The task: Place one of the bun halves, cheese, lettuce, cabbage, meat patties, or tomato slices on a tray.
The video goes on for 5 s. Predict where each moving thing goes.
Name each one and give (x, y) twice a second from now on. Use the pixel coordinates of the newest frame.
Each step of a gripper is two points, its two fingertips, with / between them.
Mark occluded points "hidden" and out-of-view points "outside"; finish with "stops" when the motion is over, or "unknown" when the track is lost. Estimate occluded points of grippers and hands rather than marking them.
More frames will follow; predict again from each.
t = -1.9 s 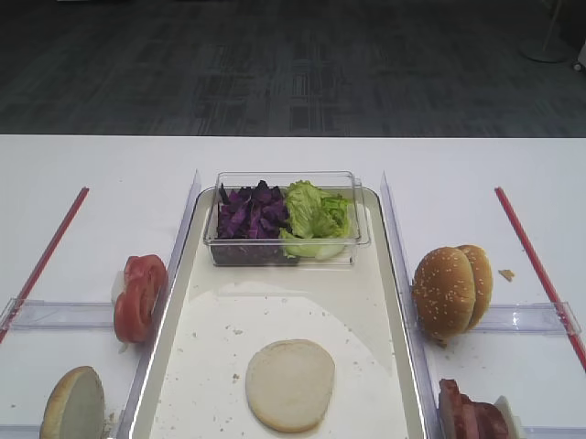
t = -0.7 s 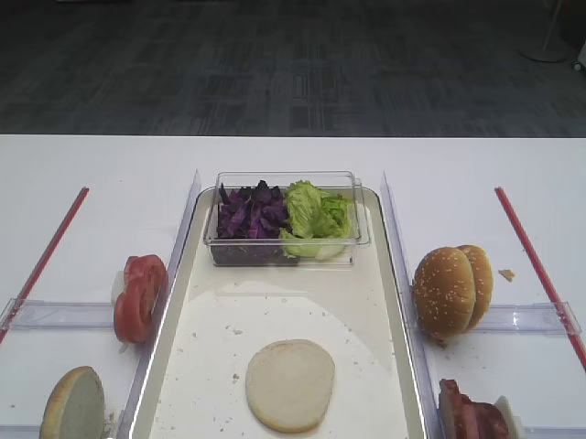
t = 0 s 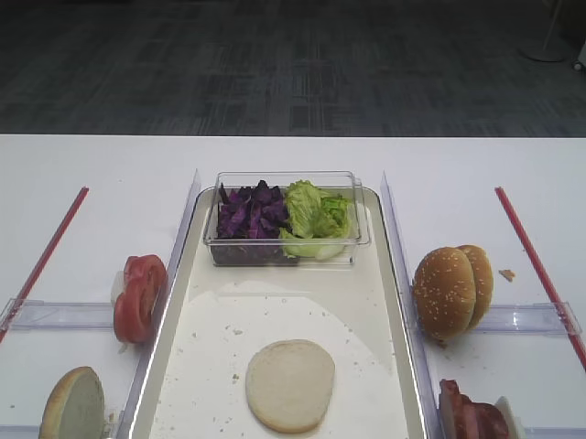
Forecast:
green lettuce leaf: (306, 209) (306, 209) (306, 209) (306, 209) (306, 209) (306, 209) (309, 209) (311, 209) (310, 210) (309, 210) (306, 194)
robot's right gripper: outside (546, 174)/outside (521, 189)/(573, 188) (489, 167)/(534, 167) (381, 178)/(423, 178) (313, 187)/(354, 187) (297, 205)/(337, 204) (295, 212)/(331, 211) (306, 212)/(328, 210) (313, 212)/(320, 212) (313, 208)/(317, 208)

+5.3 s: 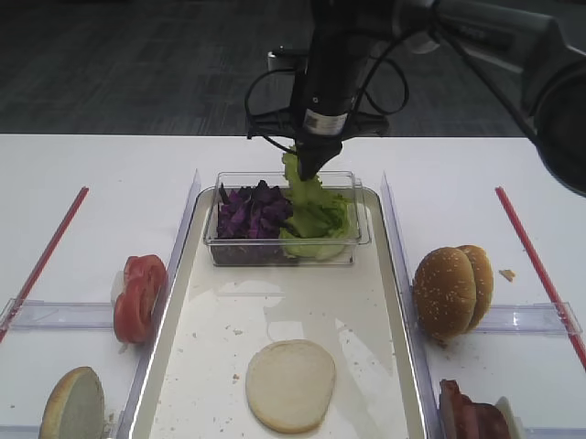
green lettuce leaf: (304, 179) (298, 168) (298, 173) (300, 205) (290, 255) (291, 329) (296, 390) (293, 383) (292, 376) (287, 377) (286, 375)
robot's right gripper: (304, 175)/(307, 175) (296, 166)/(300, 166) (293, 160)/(297, 160) (294, 179)/(298, 180) (272, 236)/(277, 235) (281, 314)/(286, 313) (281, 375)/(287, 374) (278, 372)/(284, 371) (281, 360)/(286, 359) (277, 362)/(288, 361) (260, 364)/(304, 360)

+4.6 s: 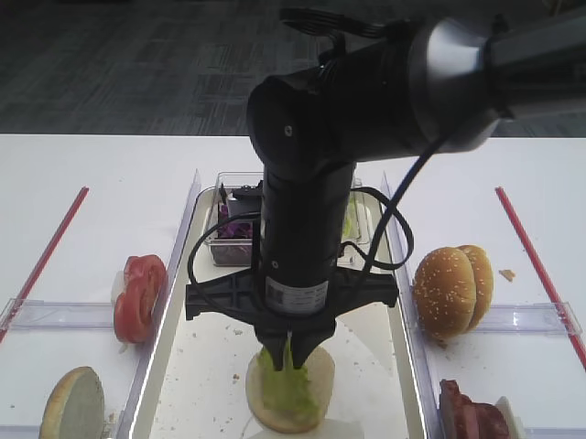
robot's right gripper: (274, 363)/(290, 361) (259, 364)/(306, 360) (258, 367)/(310, 361) (258, 365)/(319, 358) (218, 264)/(281, 260) (253, 232)/(312, 232) (398, 166)/(448, 169) (521, 148)/(573, 150) (531, 156)/(584, 156) (584, 223)/outside outside

